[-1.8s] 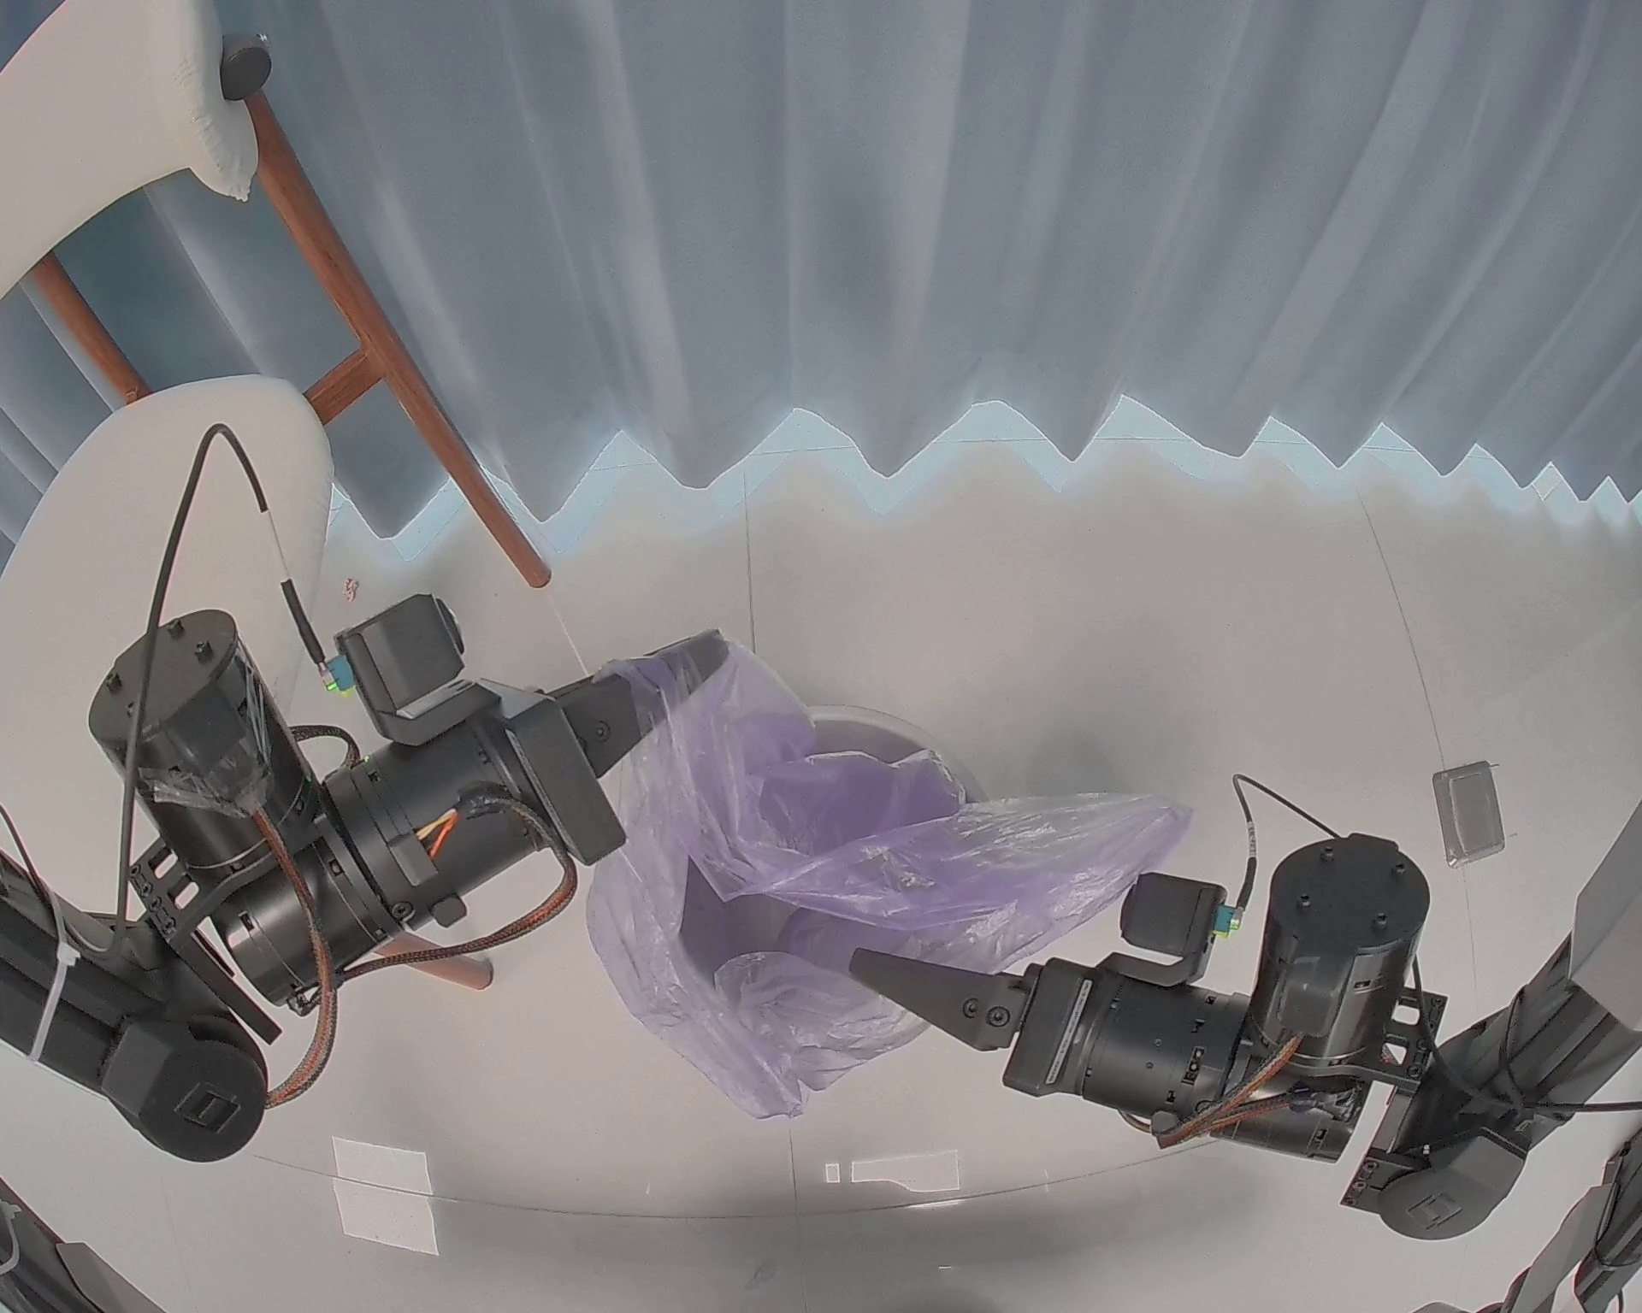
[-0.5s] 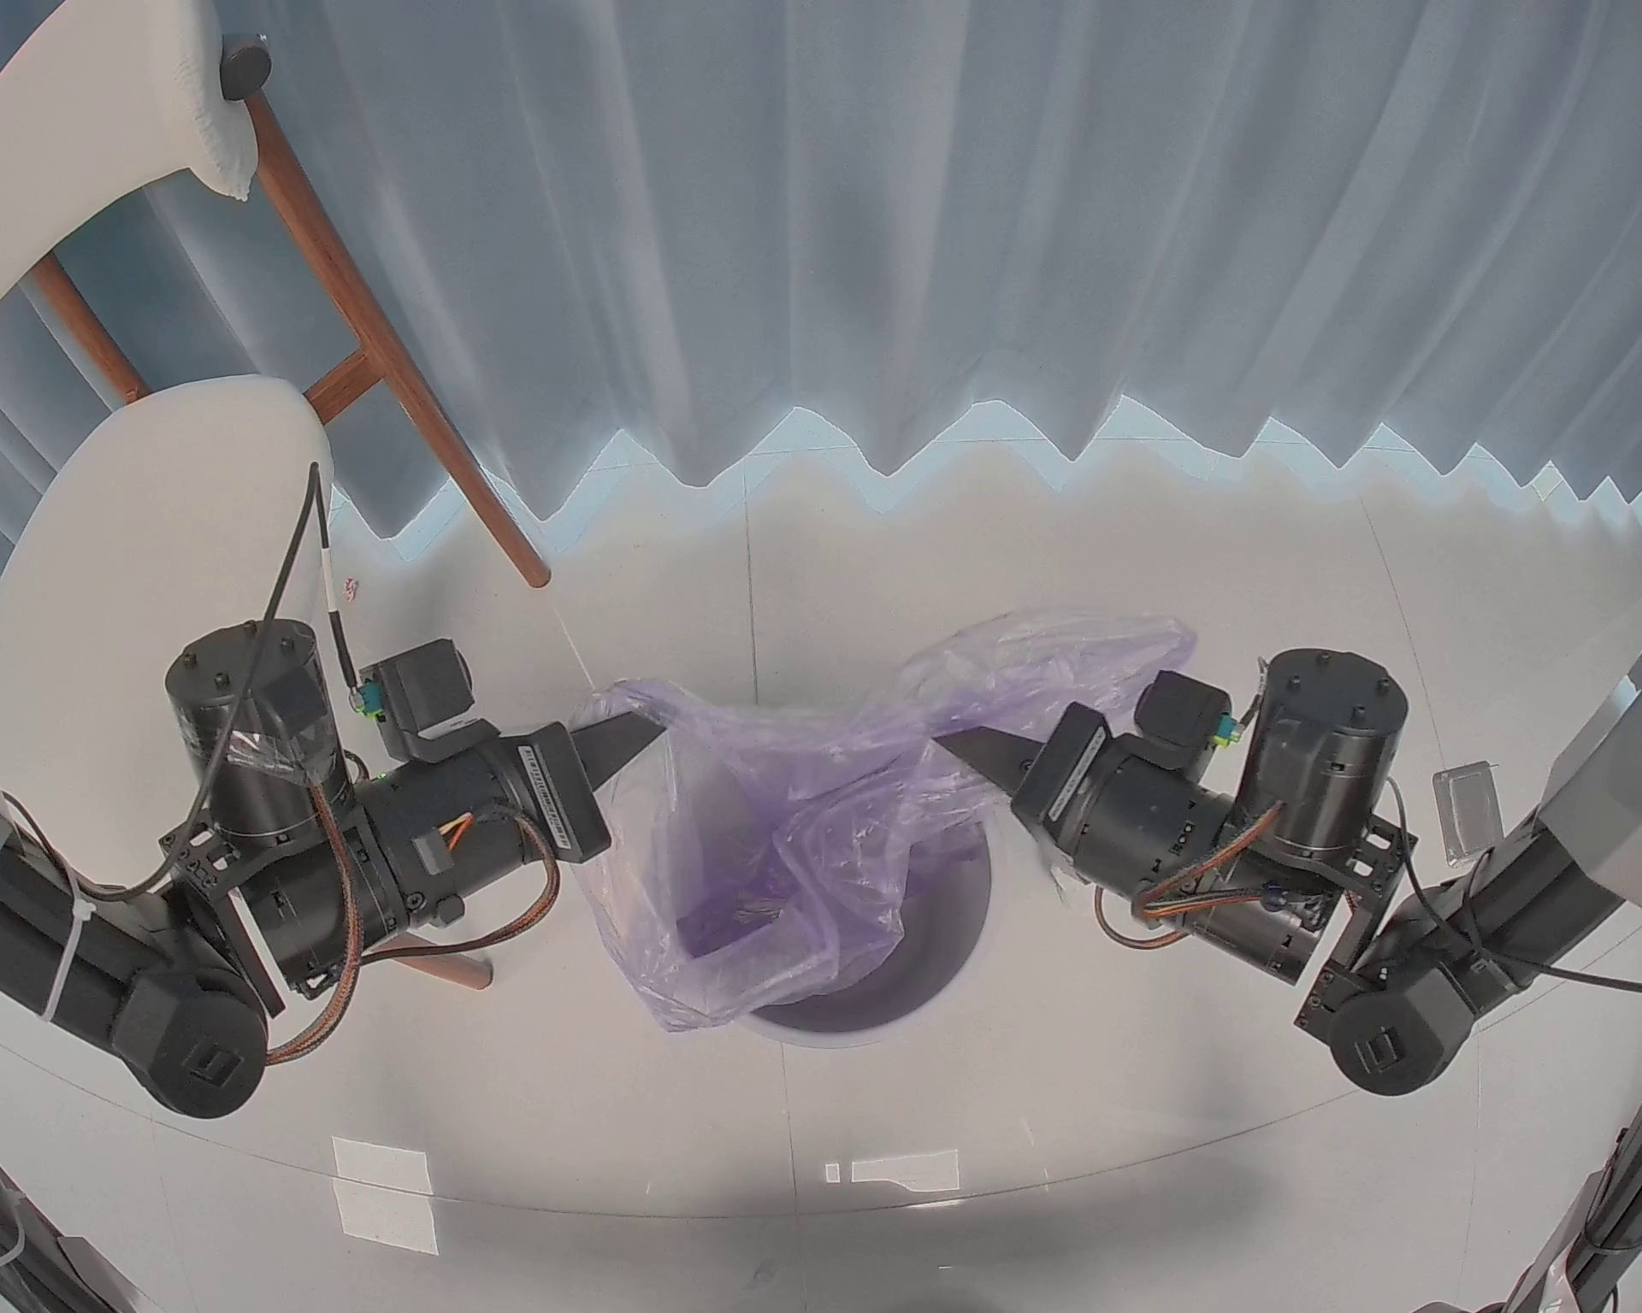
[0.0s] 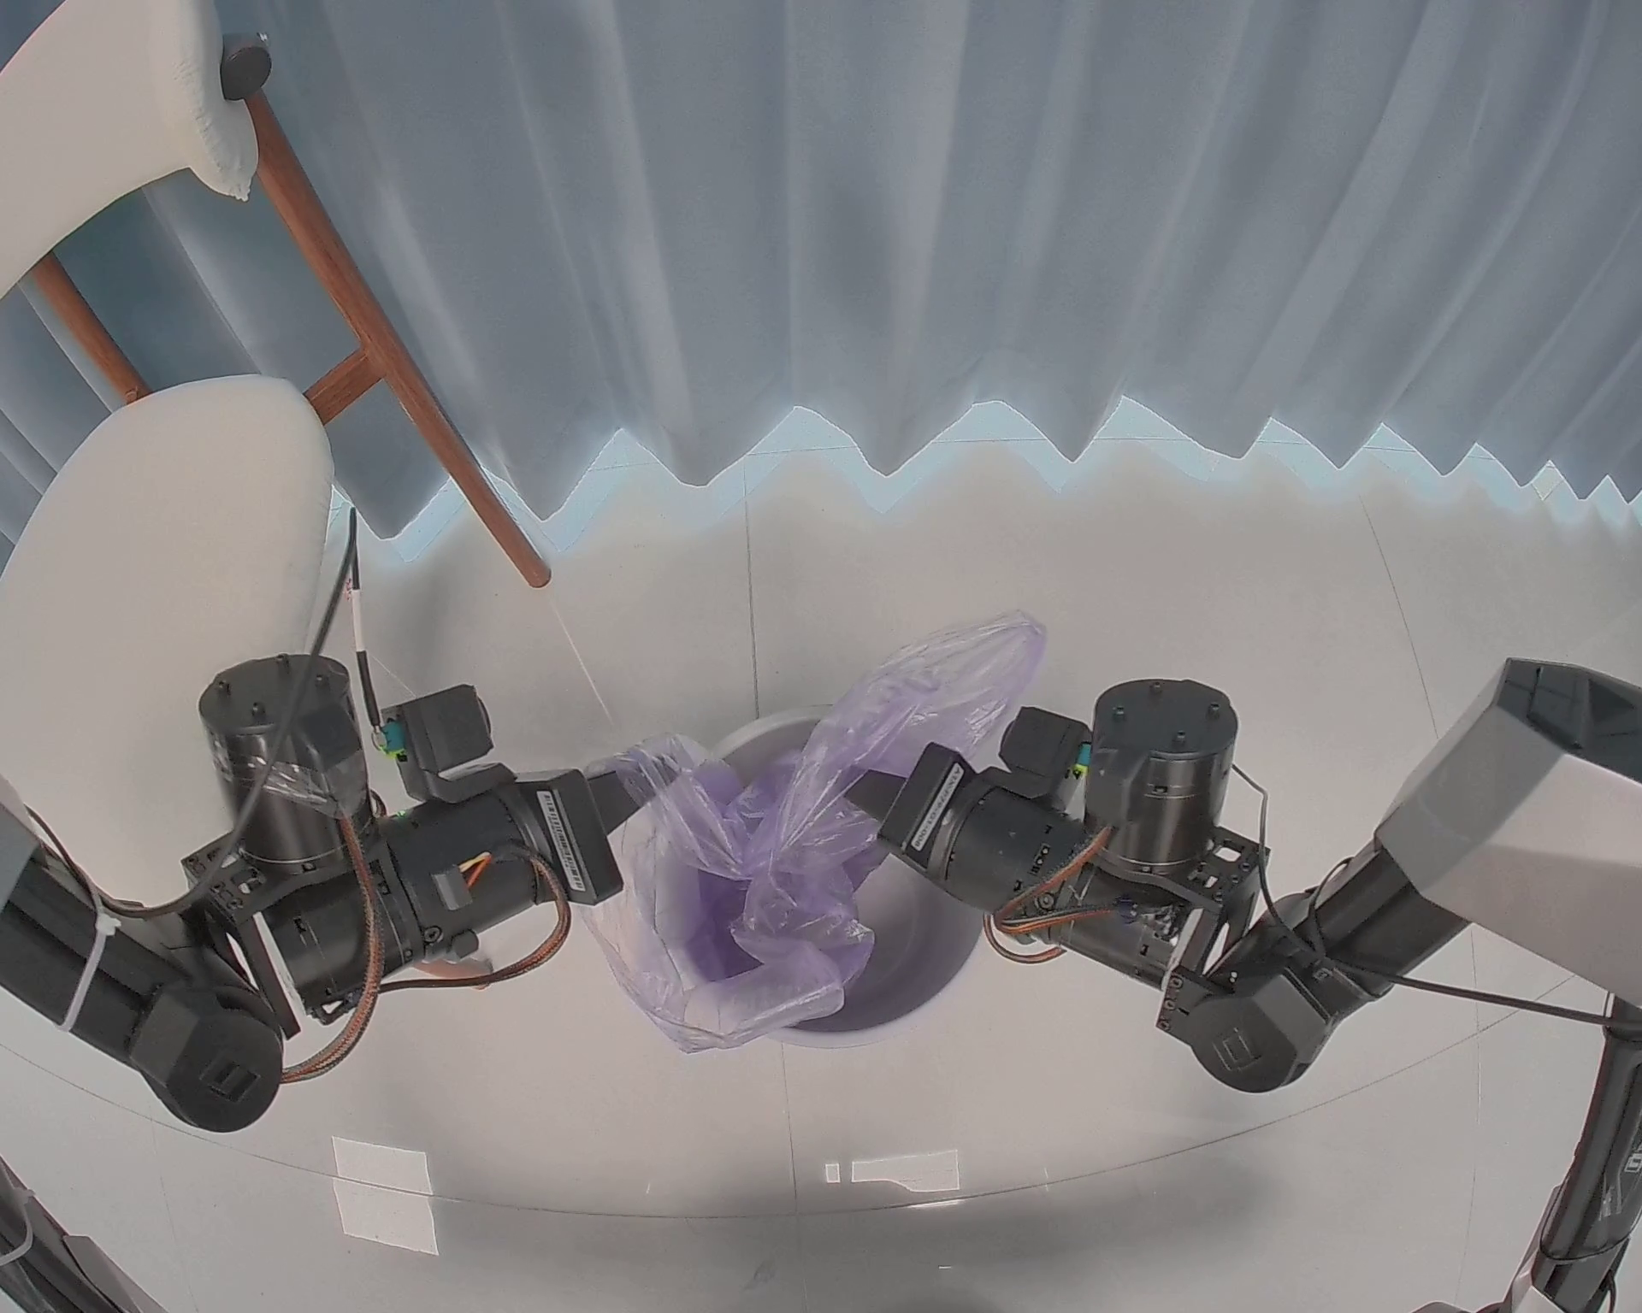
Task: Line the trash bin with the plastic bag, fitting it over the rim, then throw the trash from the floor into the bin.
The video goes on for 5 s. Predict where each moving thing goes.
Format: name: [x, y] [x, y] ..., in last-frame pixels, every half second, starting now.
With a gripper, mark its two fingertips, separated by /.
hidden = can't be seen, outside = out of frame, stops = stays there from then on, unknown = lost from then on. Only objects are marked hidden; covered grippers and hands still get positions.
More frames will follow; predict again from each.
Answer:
purple plastic bag: [790, 844] [790, 841] [811, 774] [818, 768] [824, 762] [831, 757] [831, 785] [836, 774] stops
robot's left gripper: [665, 769]/[671, 769] [687, 796]/[693, 795] [639, 706]/[643, 703] [597, 695]/[601, 692] [585, 715]/[590, 712] [596, 759]/[601, 756] [593, 808]/[597, 806] [589, 791]/[592, 789] [592, 791]/[596, 789] [596, 802]/[600, 800] [596, 814]/[600, 812]
robot's right gripper: [830, 778]/[834, 782] [820, 765]/[824, 769] [949, 665]/[953, 670] [1033, 611]/[1036, 617] [1049, 633]/[1052, 638] [1043, 713]/[1046, 718] [1048, 787]/[1051, 791] [1068, 767]/[1072, 774] [1024, 741]/[1067, 840] [949, 694]/[993, 802] [947, 737]/[963, 772]

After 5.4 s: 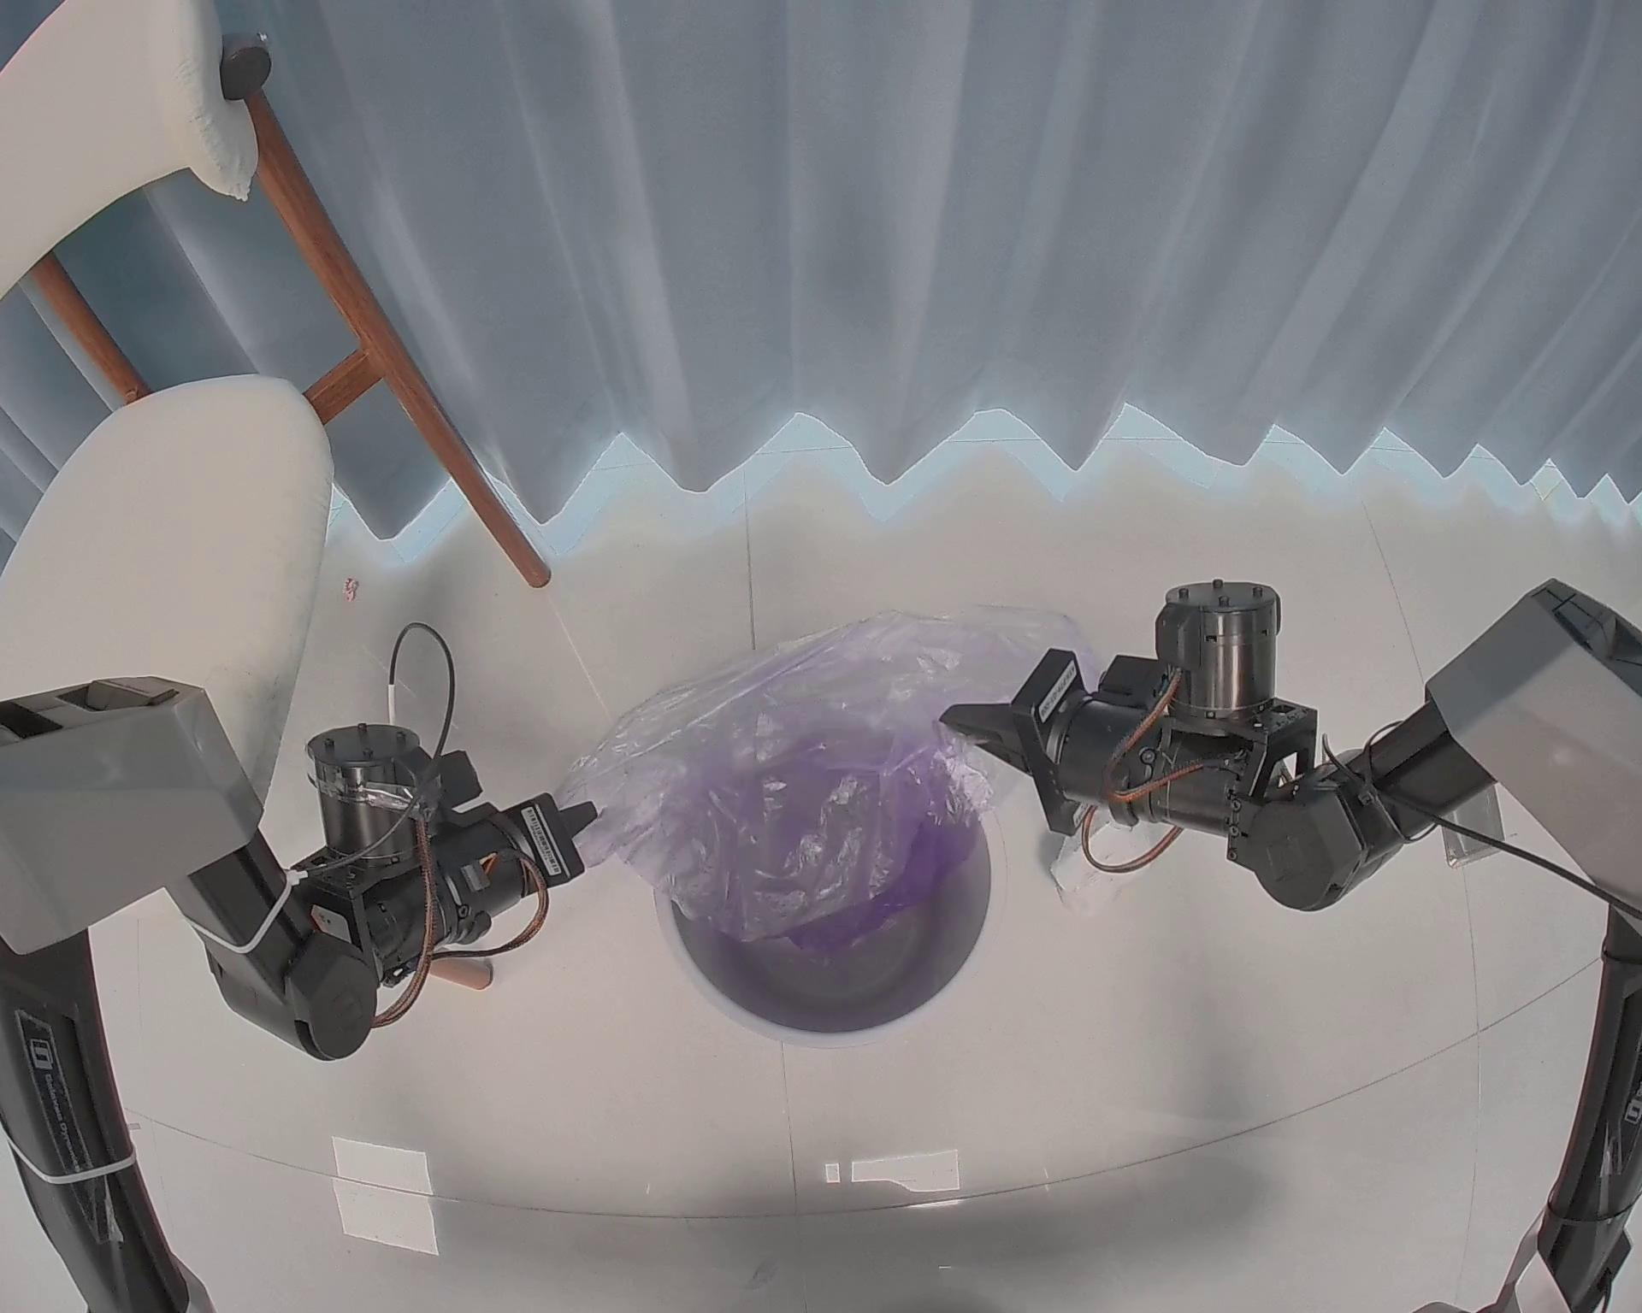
purple plastic bag: [824, 772] [815, 780] [820, 798] [826, 819] [823, 849] [820, 879] [818, 905] [813, 928] [811, 951] [813, 944] [814, 937]
robot's left gripper: [588, 813]/[593, 812] [582, 861]/[587, 859] [574, 895]/[579, 894] [558, 915]/[563, 914] [570, 930]/[575, 929] [574, 964]/[579, 965] [572, 966]/[577, 967] [568, 976]/[573, 977] [557, 987]/[562, 987] [564, 959]/[569, 959] [514, 931]/[613, 940]
robot's right gripper: [952, 724]/[954, 730] [987, 681]/[990, 687] [1016, 769]/[1020, 774] [1042, 826]/[1045, 831] [1054, 897]/[1058, 902] [1049, 984]/[1053, 987] [1042, 1035]/[1047, 1037] [1049, 1060]/[1054, 1061] [1054, 1067]/[1059, 1067] [1054, 1035]/[1059, 1036] [1016, 1018]/[1096, 1035]

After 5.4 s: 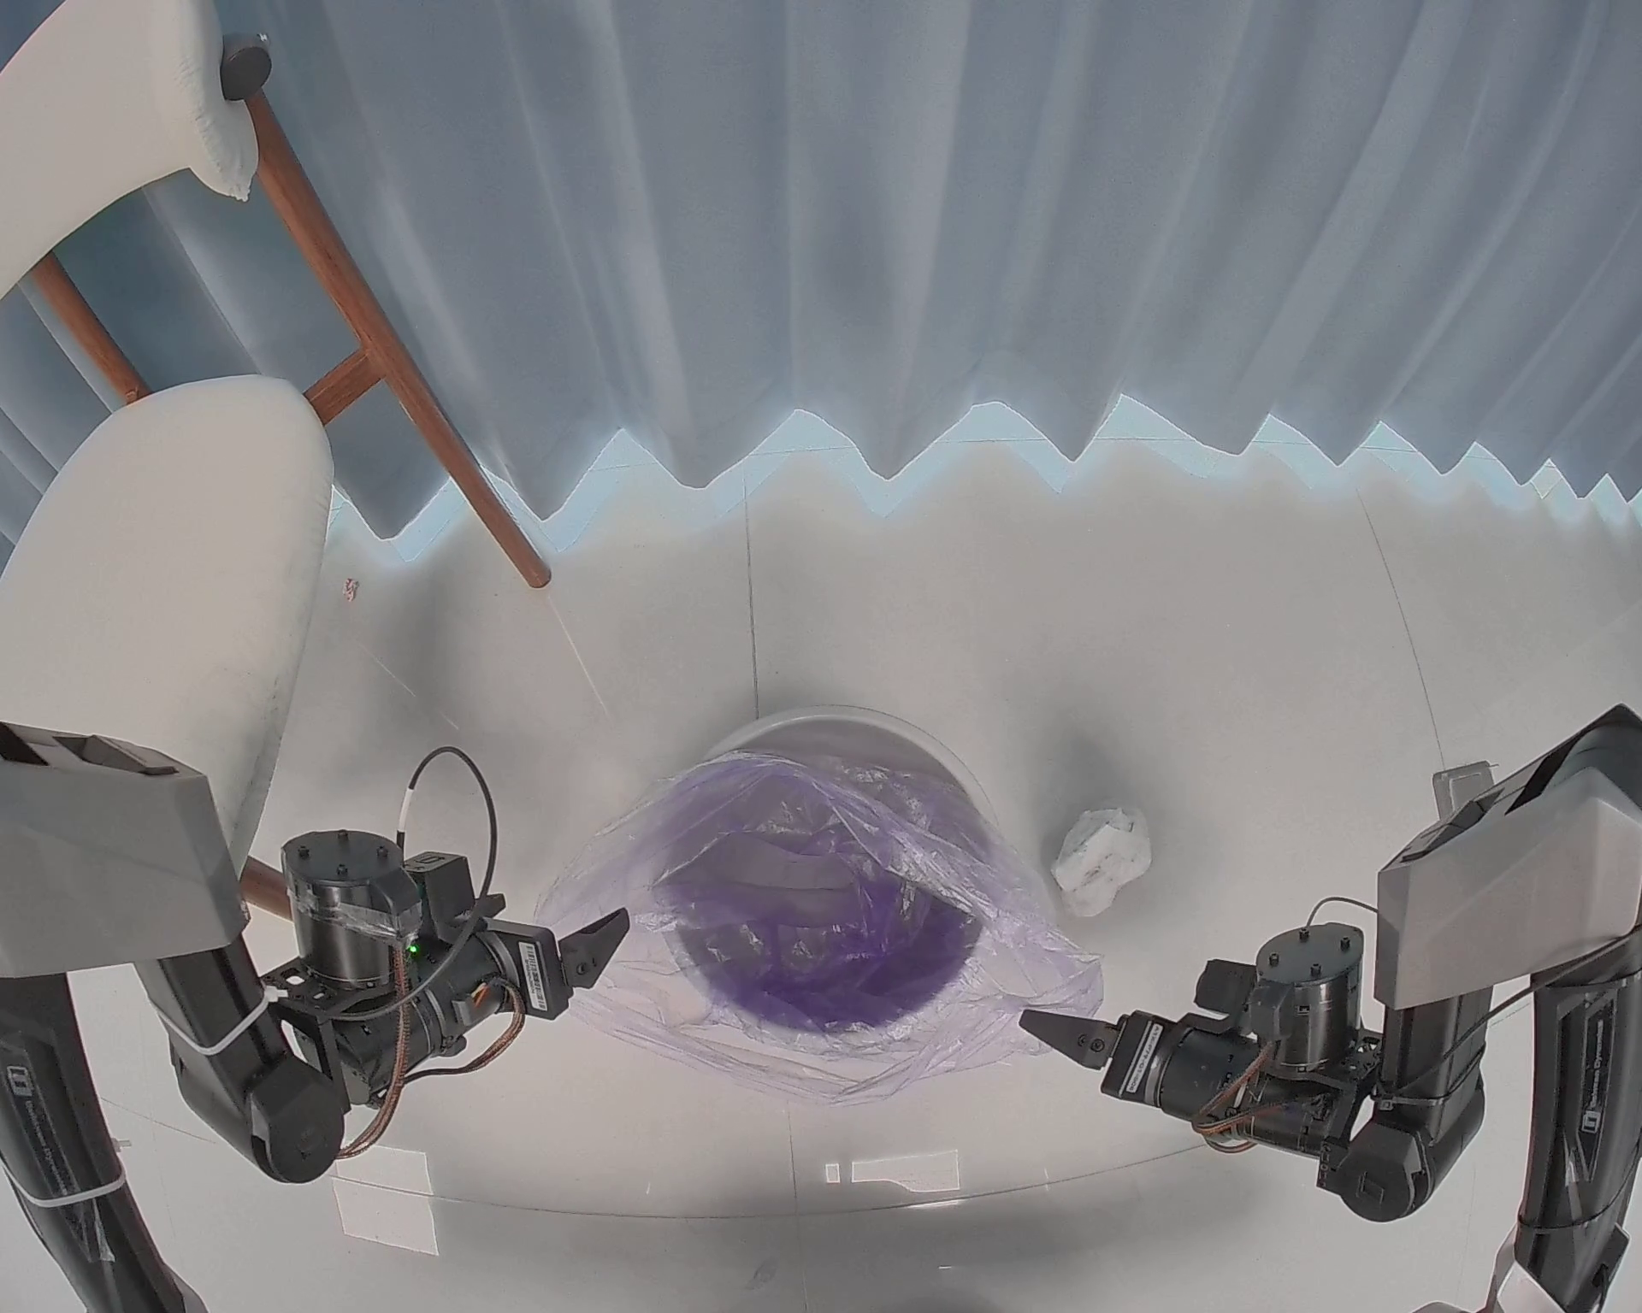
purple plastic bag: [816, 931] [813, 929] [810, 928] [806, 928] [806, 928] [806, 928] [804, 928] [801, 917] [817, 881] [824, 874] [827, 871]
robot's left gripper: [505, 903]/[621, 920] [508, 857]/[636, 888] [509, 792]/[647, 841] [495, 519]/[653, 559] [498, 384]/[653, 390] [462, 354]/[619, 327] [502, 384]/[658, 372] [524, 357]/[657, 321] [542, 394]/[677, 367] [573, 440]/[712, 426] [590, 459]/[731, 450]
robot's right gripper: [1031, 1026]/[1111, 1048] [1010, 1045]/[1088, 1067] [1025, 1030]/[1124, 1005] [1023, 994]/[1135, 936] [1013, 960]/[1126, 909] [975, 925]/[1091, 879] [914, 931]/[1032, 879] [964, 818]/[970, 816] [1003, 655]/[1007, 658] [1047, 657]/[1049, 660] [1024, 720]/[1026, 723]

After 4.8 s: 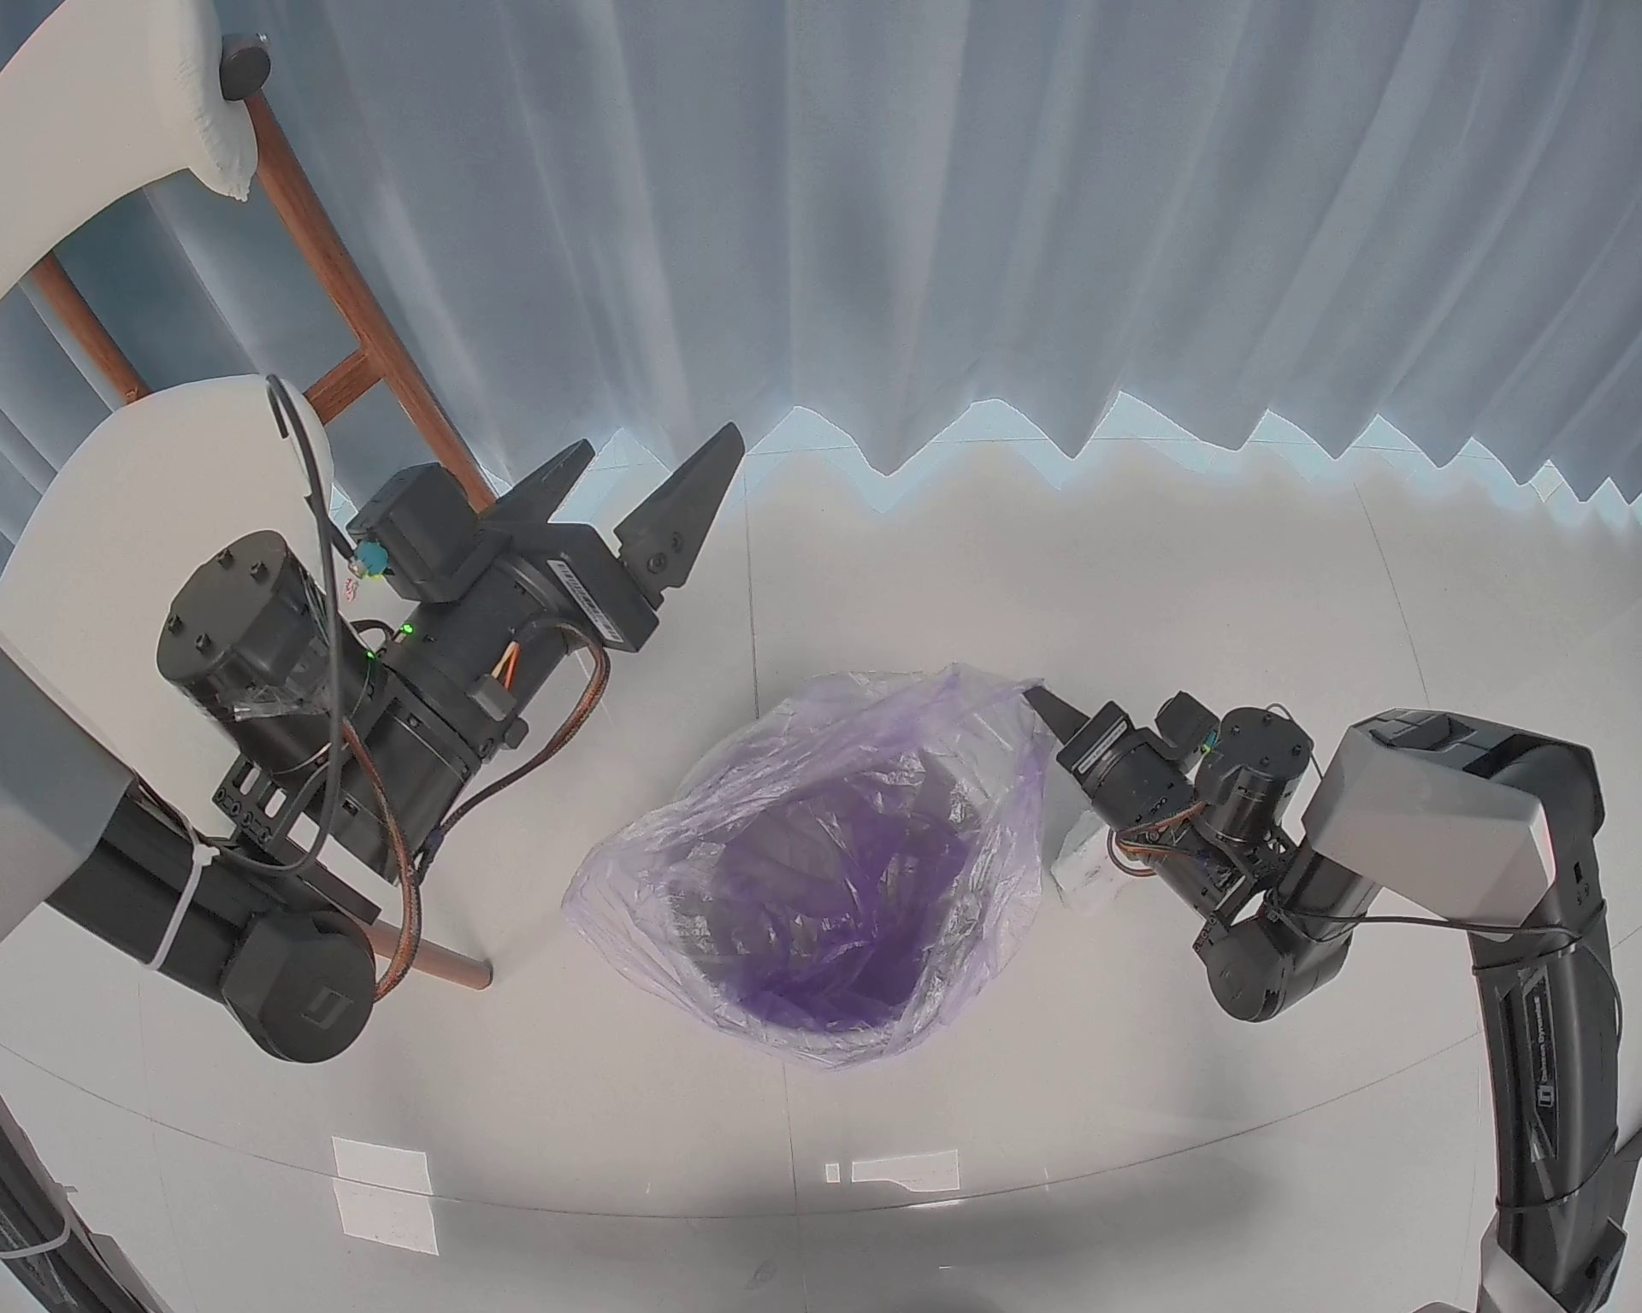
purple plastic bag: [829, 869] [824, 874] [824, 874] [827, 871] [830, 868] [831, 867] [833, 864] [840, 849] [839, 828] [834, 844] [818, 856]
robot's left gripper: [587, 452]/[728, 441] [596, 470]/[738, 463] [636, 544]/[775, 552] [655, 573]/[794, 598] [687, 673]/[808, 758] [671, 698]/[778, 782] [737, 731]/[778, 764] [734, 718]/[739, 720] [740, 634]/[743, 632] [742, 690]/[744, 687] [718, 701]/[719, 697]
robot's right gripper: [1032, 697]/[1035, 700] [1019, 746]/[1022, 749] [1017, 758]/[1023, 765] [1051, 769]/[1105, 822] [1192, 686]/[1247, 737] [1265, 605]/[1294, 674] [1265, 613]/[1294, 681] [1254, 630]/[1285, 697] [1246, 648]/[1279, 714] [1228, 688]/[1265, 750] [1219, 702]/[1259, 763]

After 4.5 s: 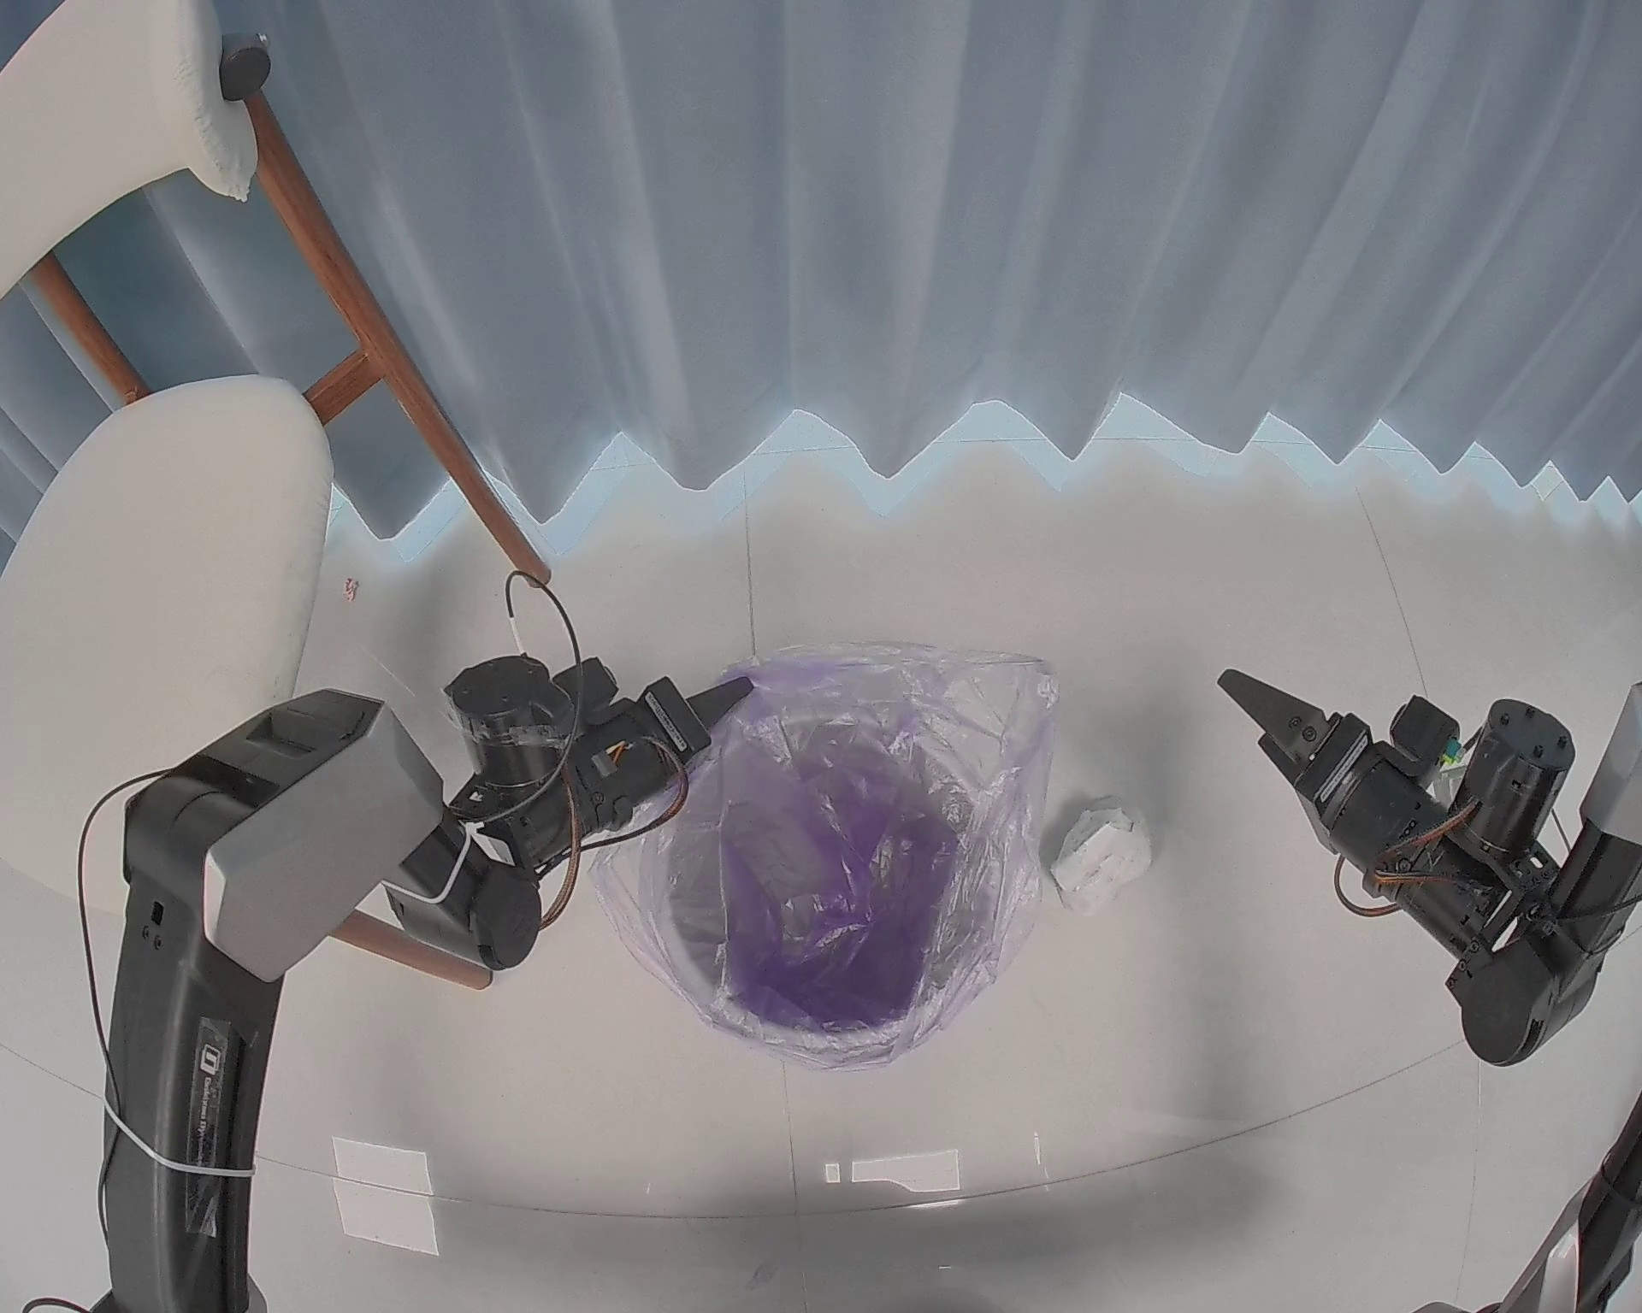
robot's left gripper: [742, 690]/[744, 687] [718, 701]/[719, 697] [714, 698]/[715, 694] [704, 687]/[706, 683] [690, 662]/[692, 658] [690, 705]/[722, 642] [688, 703]/[720, 642] [684, 715]/[722, 660] [680, 733]/[717, 679] [686, 742]/[705, 722] [693, 734]/[695, 732]
robot's right gripper: [1228, 688]/[1265, 750] [1219, 702]/[1259, 763] [1202, 735]/[1250, 785] [1048, 864]/[1130, 868] [955, 898]/[1057, 885] [962, 873]/[1066, 857] [953, 854]/[1050, 839] [1048, 825]/[1054, 825] [1073, 773]/[1077, 775] [1072, 772]/[1076, 773] [1089, 725]/[1093, 728]

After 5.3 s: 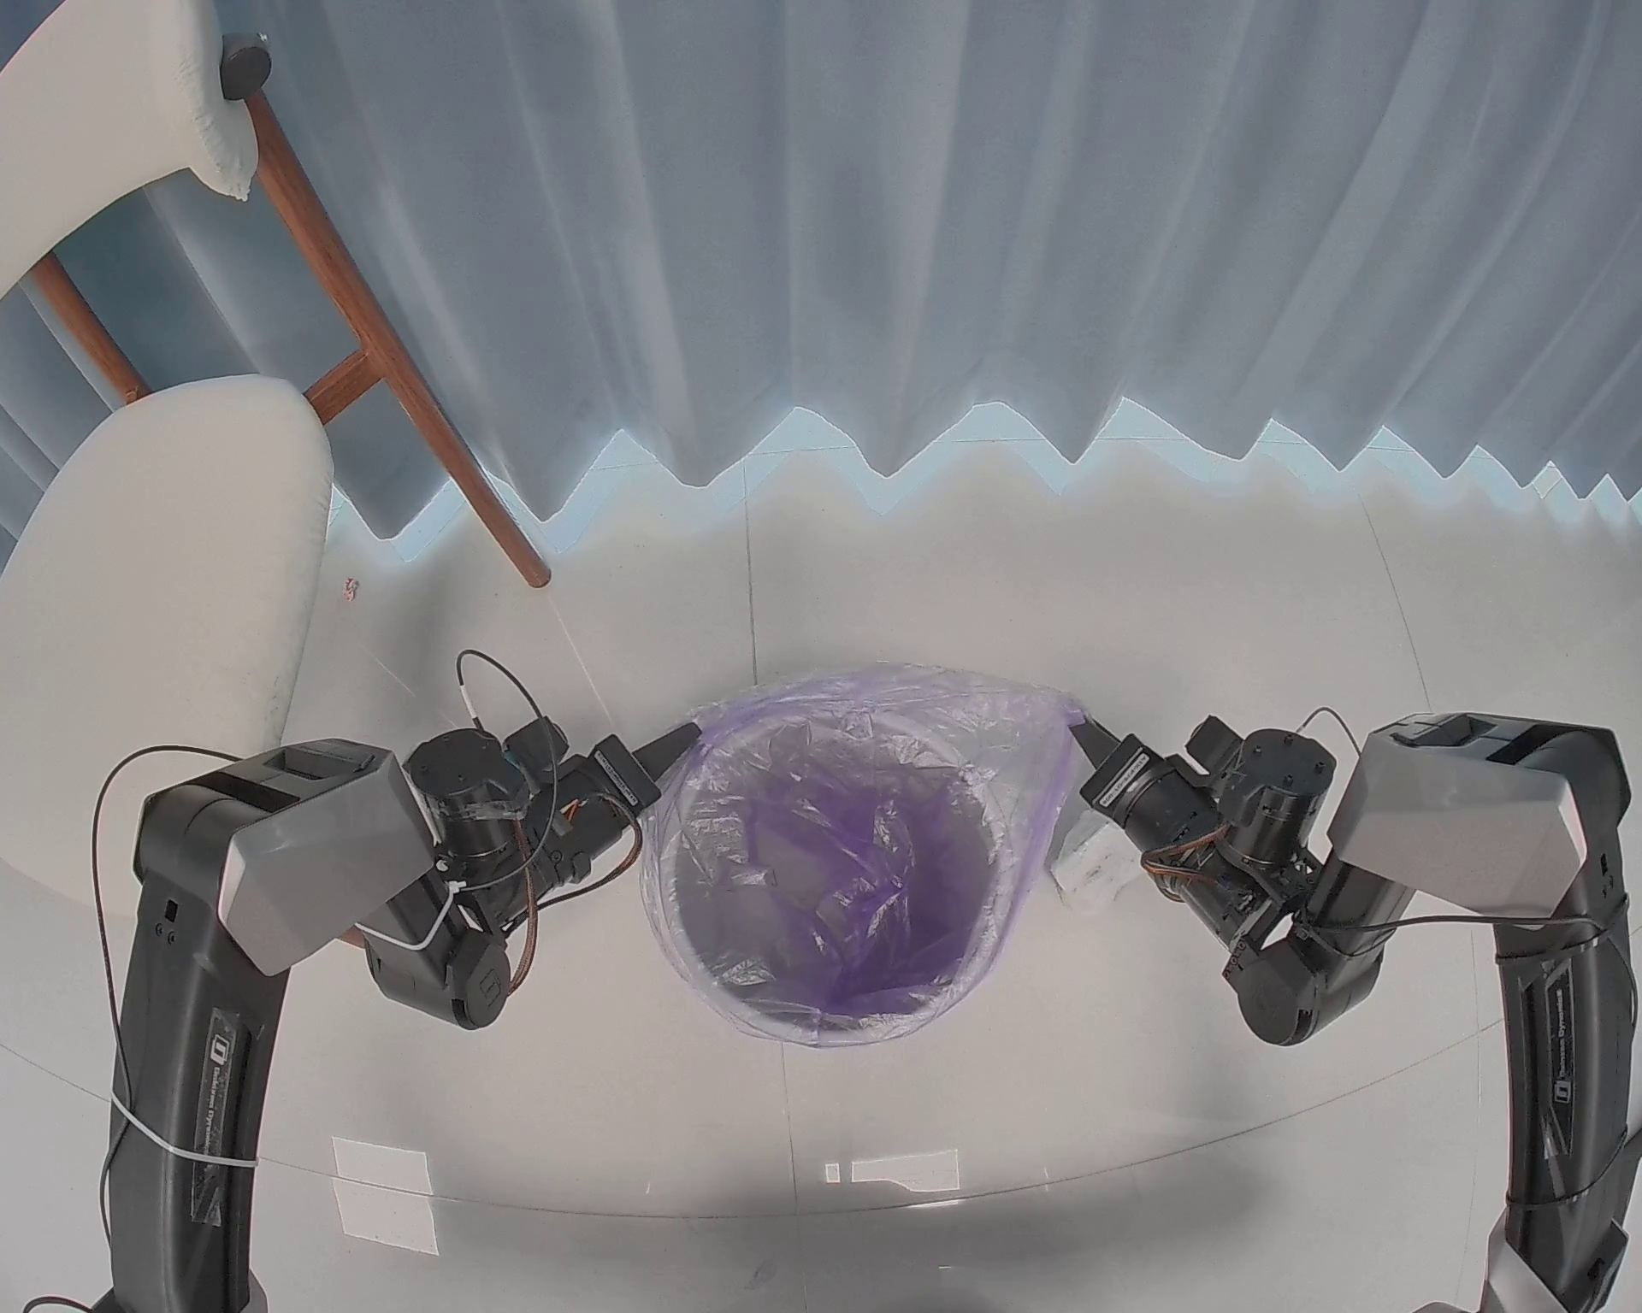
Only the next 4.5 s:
purple plastic bag: [849, 849] [844, 860] [839, 870] [836, 877] stops
robot's left gripper: [692, 734]/[695, 732] [690, 736]/[692, 734] [676, 739]/[678, 737] [674, 768]/[676, 765] [678, 789]/[680, 786] [684, 805]/[686, 803] [685, 812]/[687, 809] [654, 829]/[692, 779] [620, 758]/[646, 692] [608, 635]/[642, 565]
robot's right gripper: [1078, 727]/[1082, 729] [1059, 774]/[1063, 776] [1054, 811]/[1058, 813] [1053, 846]/[1057, 848] [1054, 856]/[1057, 859] [1054, 858]/[1057, 861] [1056, 858]/[1060, 861] [1028, 835]/[1085, 882] stops

